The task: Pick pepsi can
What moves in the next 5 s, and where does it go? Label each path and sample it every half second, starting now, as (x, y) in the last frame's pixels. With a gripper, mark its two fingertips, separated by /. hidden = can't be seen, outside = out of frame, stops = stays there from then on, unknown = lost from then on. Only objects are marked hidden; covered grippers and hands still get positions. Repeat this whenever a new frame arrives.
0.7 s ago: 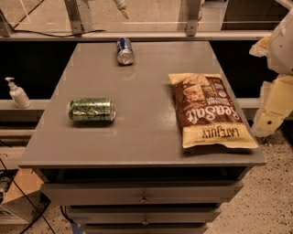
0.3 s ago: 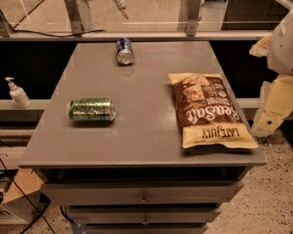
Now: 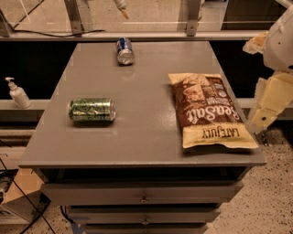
robot gripper: (251, 129)/(244, 48) (237, 126)/(233, 51) (219, 117)/(220, 46) (193, 102)/(201, 38) (163, 84)/(176, 33) (142, 76)/(158, 31) (129, 71)/(148, 30) (122, 68)/(142, 30) (115, 66)/(139, 32) (110, 63)/(136, 34) (110, 62)/(133, 39)

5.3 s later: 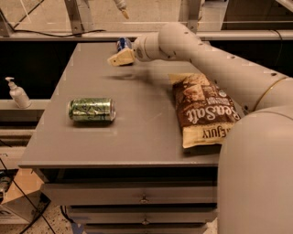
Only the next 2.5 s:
blue pepsi can: (125, 51) (125, 51) (123, 47) (119, 42) (113, 22) (108, 4)
robot gripper: (109, 62)/(130, 42) (108, 61)/(127, 45) (108, 56)/(125, 43) (111, 50)/(123, 39) (109, 31)/(120, 20) (106, 14)/(116, 3)

